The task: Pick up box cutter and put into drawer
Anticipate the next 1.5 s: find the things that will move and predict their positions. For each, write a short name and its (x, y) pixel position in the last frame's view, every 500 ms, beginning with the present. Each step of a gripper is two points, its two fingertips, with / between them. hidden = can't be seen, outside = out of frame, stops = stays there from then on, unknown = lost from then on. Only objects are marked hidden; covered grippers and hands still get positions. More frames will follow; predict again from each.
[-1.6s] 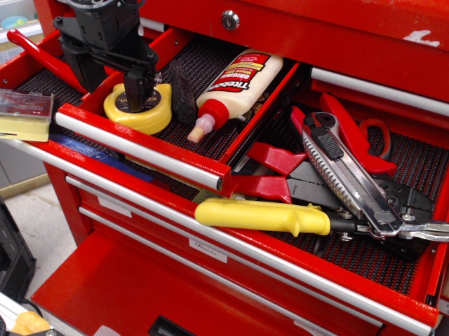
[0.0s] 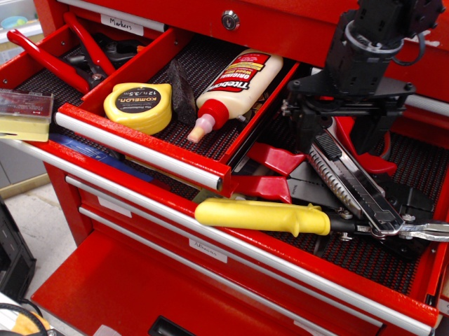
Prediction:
silver box cutter: (349, 174) (347, 178) (346, 173) (327, 94)
black robot gripper: (304, 152)/(366, 151) (310, 189)/(373, 181) (313, 178)/(362, 171) (294, 94)/(345, 88)

